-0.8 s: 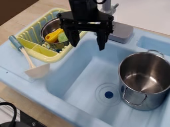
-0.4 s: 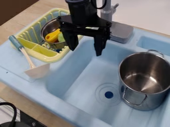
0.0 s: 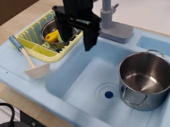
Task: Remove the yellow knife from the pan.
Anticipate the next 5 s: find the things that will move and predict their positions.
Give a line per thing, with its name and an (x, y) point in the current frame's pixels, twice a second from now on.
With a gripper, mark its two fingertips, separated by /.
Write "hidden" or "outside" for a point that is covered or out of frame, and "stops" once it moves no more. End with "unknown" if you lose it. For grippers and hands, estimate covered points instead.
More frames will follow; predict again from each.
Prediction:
yellow-handled toy knife: (65, 26) (65, 26) (65, 26) (65, 26) (65, 26) (65, 26) (65, 26) (65, 22) (65, 21) (64, 17) (60, 13)
green toy pear: (65, 37) (65, 37) (65, 37) (65, 37) (65, 37) (62, 38) (61, 39) (56, 39) (54, 39) stops
black robot gripper: (66, 43)/(87, 51) (55, 29)/(72, 40) (43, 16)/(57, 29) (48, 17)/(61, 29) (50, 20)/(65, 32) (52, 23)/(66, 34) (56, 26)/(66, 34) (57, 28)/(63, 33) (56, 28)/(62, 32) (56, 22)/(61, 26) (53, 18)/(58, 22)

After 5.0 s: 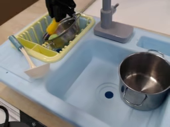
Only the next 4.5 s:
yellow-handled toy knife: (60, 13) (62, 13) (77, 18) (110, 32) (137, 40) (153, 40) (158, 43) (153, 51) (147, 57) (149, 72)
black robot gripper: (53, 18)/(58, 22) (54, 17)/(59, 22) (66, 23)/(71, 28) (95, 38)/(99, 44) (120, 47)/(123, 54) (137, 47)/(139, 53) (141, 50)/(143, 57) (137, 57)/(140, 64) (131, 63)/(133, 69) (125, 67)/(134, 77)

